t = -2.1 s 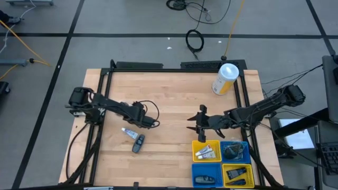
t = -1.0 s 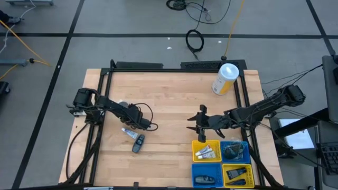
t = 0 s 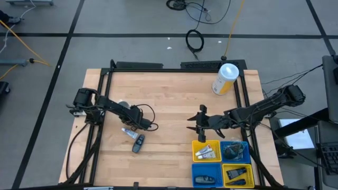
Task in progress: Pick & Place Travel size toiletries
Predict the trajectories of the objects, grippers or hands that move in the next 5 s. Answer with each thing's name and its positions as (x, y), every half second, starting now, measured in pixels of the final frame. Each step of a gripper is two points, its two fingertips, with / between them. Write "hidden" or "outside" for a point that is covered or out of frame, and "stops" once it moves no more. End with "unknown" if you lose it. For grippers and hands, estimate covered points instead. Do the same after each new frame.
clear plastic packet with dark contents: (125, 108) (124, 107) (124, 107) (123, 105) (123, 105) (126, 108) hidden hidden (170, 122) (175, 121) (179, 119)
robot's left gripper: (122, 117)/(122, 117) (123, 114)/(123, 114) (125, 113)/(128, 116) (119, 111)/(123, 114) (121, 114)/(121, 114) (122, 112)/(122, 112) (132, 108)/(132, 108) (149, 113)/(149, 113) (165, 118)/(165, 118) (175, 116)/(175, 116) (176, 111)/(176, 111)

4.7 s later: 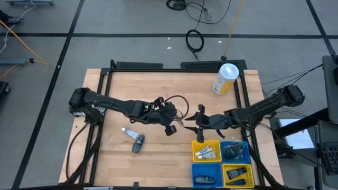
clear plastic packet with dark contents: (178, 120) (180, 118) (181, 118) (181, 118) (183, 118) (191, 127) (207, 140) (222, 149) (229, 153) (232, 151) (232, 151)
robot's right gripper: (184, 126)/(185, 120) (184, 125)/(185, 119) (181, 121)/(182, 116) (182, 119)/(182, 118) (183, 119)/(183, 118) (191, 124)/(191, 124) (210, 140)/(209, 139) (225, 149)/(225, 148) (235, 155)/(235, 154) (241, 152)/(241, 151) (240, 149)/(241, 148)

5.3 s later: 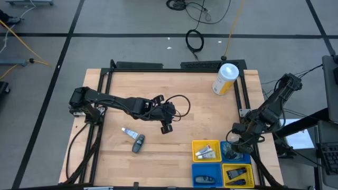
small light blue toothpaste tube: (130, 133) (130, 133) (130, 133) (130, 133) hidden hidden hidden hidden hidden (134, 133) (144, 132)
robot's left gripper: (172, 111)/(174, 117) (172, 111)/(174, 117) (172, 111)/(174, 117) (165, 113)/(166, 120) (145, 126)/(147, 132) (127, 124)/(127, 129) (123, 127)/(123, 130) (123, 128)/(122, 132) (123, 127)/(121, 132) (122, 130)/(122, 131) (124, 130)/(124, 131)
robot's right gripper: (240, 147)/(240, 146) (236, 148)/(237, 146) (236, 151)/(236, 146) (229, 149)/(229, 145) (215, 143)/(214, 136) (204, 148)/(203, 141) (203, 148)/(201, 141) (203, 148)/(201, 141) (202, 148)/(201, 141) (201, 145)/(200, 138) (201, 145)/(200, 138)

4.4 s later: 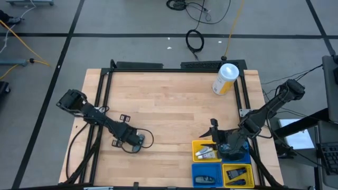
small light blue toothpaste tube: (132, 133) (142, 132) (152, 132) (165, 132) (176, 132) (176, 129) (174, 129) (175, 130) (175, 130) (181, 130) (195, 137)
robot's left gripper: (123, 129)/(122, 131) (122, 130)/(122, 131) (137, 128)/(137, 130) (164, 130)/(164, 131) (173, 133)/(172, 134) (173, 131)/(173, 132) (172, 131)/(172, 132) (172, 131)/(172, 132) (172, 131)/(172, 132) (172, 127)/(171, 132) (164, 129)/(163, 135)
robot's right gripper: (201, 145)/(200, 138) (201, 145)/(200, 138) (201, 145)/(200, 138) (199, 146)/(197, 139) (193, 133)/(193, 126) (187, 132)/(186, 125) (182, 131)/(182, 124) (181, 131)/(181, 125) (181, 129)/(181, 129) (184, 128)/(184, 128) (196, 136)/(196, 136)

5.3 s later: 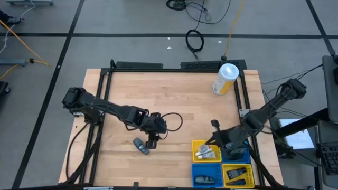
small light blue toothpaste tube: (204, 147) (211, 149) (212, 149) (209, 145) stops
dark gray deodorant stick: (141, 146) (141, 146) (141, 146) (141, 146) hidden (141, 146) (141, 146) (141, 146) (141, 146) (145, 145) (153, 142)
robot's left gripper: (163, 132)/(162, 139) (160, 137)/(159, 143) (159, 137)/(158, 144) (156, 138)/(155, 145) (145, 138)/(143, 145) (139, 137)/(136, 143) (139, 135)/(137, 144) (139, 139)/(133, 148) (141, 137)/(136, 145) (143, 138)/(139, 145) (144, 140)/(142, 145)
robot's right gripper: (205, 144)/(205, 144) (214, 147)/(214, 147) (214, 147)/(214, 147) (213, 149)/(213, 145) (209, 149)/(208, 144) (208, 148)/(207, 143) stops

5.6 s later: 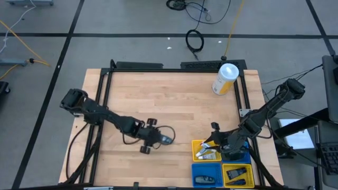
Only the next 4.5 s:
dark gray deodorant stick: (163, 139) (180, 139) (177, 141) (174, 140) stops
robot's left gripper: (158, 136)/(156, 142) (179, 131)/(178, 135) (178, 127)/(178, 129) (172, 123)/(173, 129) (169, 124)/(170, 133) (168, 125)/(170, 134) (168, 126)/(169, 135) (166, 128)/(168, 137) (170, 133)/(171, 141) (171, 135)/(173, 143)
robot's right gripper: (205, 148)/(204, 143) (201, 145)/(200, 140) (200, 141)/(199, 136) stops

